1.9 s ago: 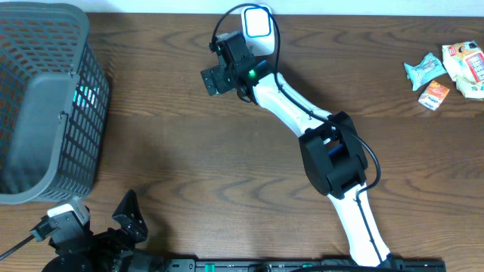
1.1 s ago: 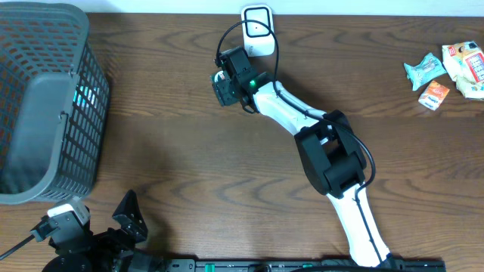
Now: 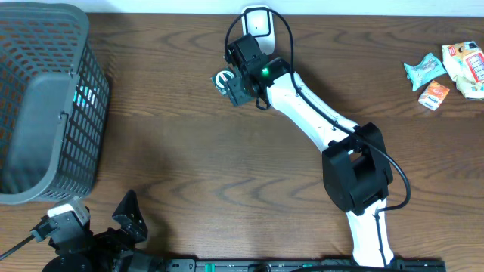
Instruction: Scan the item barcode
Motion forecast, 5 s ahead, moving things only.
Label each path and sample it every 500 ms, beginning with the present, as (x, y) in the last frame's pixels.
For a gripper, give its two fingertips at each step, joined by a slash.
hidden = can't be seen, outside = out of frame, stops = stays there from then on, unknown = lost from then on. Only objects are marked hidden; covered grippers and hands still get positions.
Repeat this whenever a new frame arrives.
small dark green box with white round label: (225, 82) (225, 82) (225, 82) (225, 82) (232, 90) (280, 119) (299, 130) stops
robot's right gripper: (231, 91)/(254, 80) (209, 55)/(239, 42) (217, 60)/(241, 48) (211, 93)/(230, 77) (232, 101)/(243, 92) (282, 124)/(301, 108) (284, 133)/(311, 113) (248, 148)/(277, 140) (256, 121)/(288, 136) (285, 109)/(311, 131) (291, 113)/(313, 134)

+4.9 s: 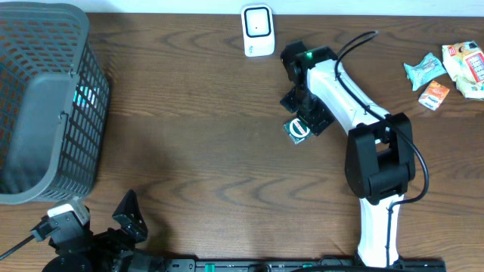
small dark green box with white round label: (298, 130) (298, 130) (294, 129) (290, 127) (281, 99) hidden hidden hidden hidden hidden hidden
robot's right gripper: (295, 112)/(317, 133) (289, 123)/(307, 139) (286, 124)/(303, 134) (280, 124)/(299, 129) (265, 84)/(284, 85) (257, 21)/(277, 20) (246, 0)/outside (250, 3)/(269, 3) outside (405, 45)/(436, 56) (412, 49)/(449, 65)

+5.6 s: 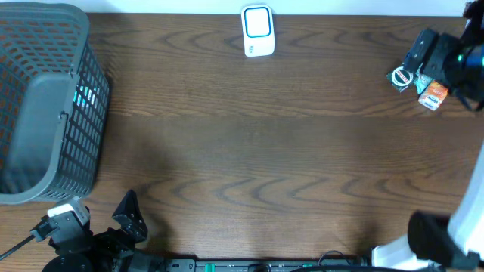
robot's right gripper: (404, 60)/(451, 79) (381, 118)/(430, 132) (365, 171)/(410, 182) (363, 170)/(406, 182) (357, 160)/(388, 189) (358, 157)/(380, 192) stops

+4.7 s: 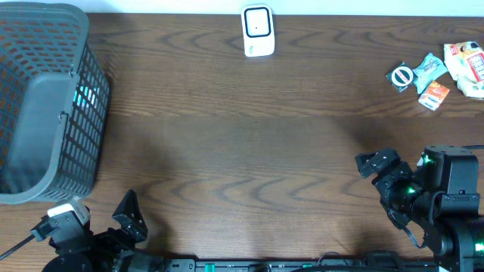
robot's right gripper: (358, 157)/(380, 192) (358, 157)/(380, 192) (358, 157)/(380, 192) (363, 163)/(389, 198) (353, 143)/(394, 143) (348, 153)/(391, 146) (344, 155)/(386, 149) (349, 155)/(391, 152) stops

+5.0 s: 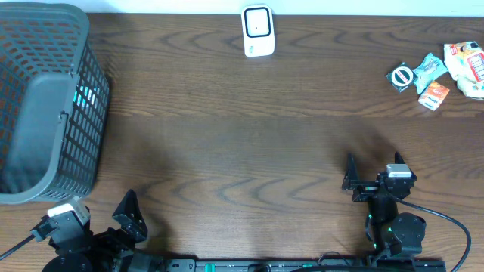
robot's left gripper: (86, 207)/(130, 193) (86, 207)/(130, 193) (89, 206)/(133, 193) (109, 162)/(153, 156) (113, 155)/(153, 150) (121, 154)/(162, 152) (125, 155)/(165, 154) (121, 156)/(162, 154) stops

